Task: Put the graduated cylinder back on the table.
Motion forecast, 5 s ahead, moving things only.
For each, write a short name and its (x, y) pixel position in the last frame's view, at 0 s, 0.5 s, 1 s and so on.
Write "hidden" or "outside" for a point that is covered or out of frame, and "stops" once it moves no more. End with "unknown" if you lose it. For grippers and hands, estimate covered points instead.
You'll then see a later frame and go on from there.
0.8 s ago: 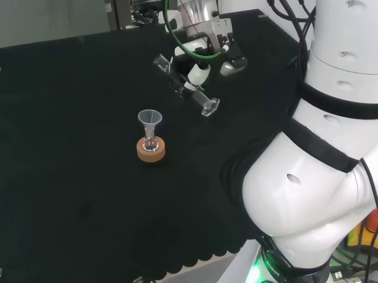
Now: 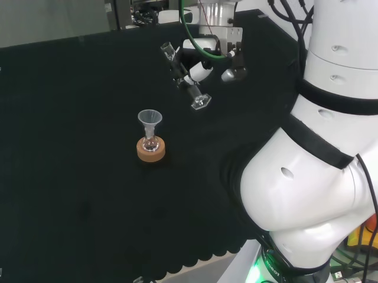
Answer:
clear glass graduated cylinder: (185, 75) (180, 79) (174, 82) (168, 84) (168, 84) (170, 85) (171, 87) (173, 87) stops
robot's hand: (178, 82) (173, 85) (167, 88) (160, 87) (160, 88) (162, 87) (163, 91) (165, 92) (166, 91) (164, 89) (163, 88)

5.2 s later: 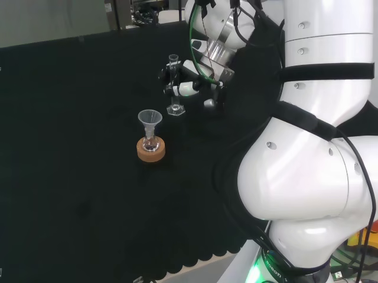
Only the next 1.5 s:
robot's hand: (163, 85) (161, 80) (173, 64) (186, 48)

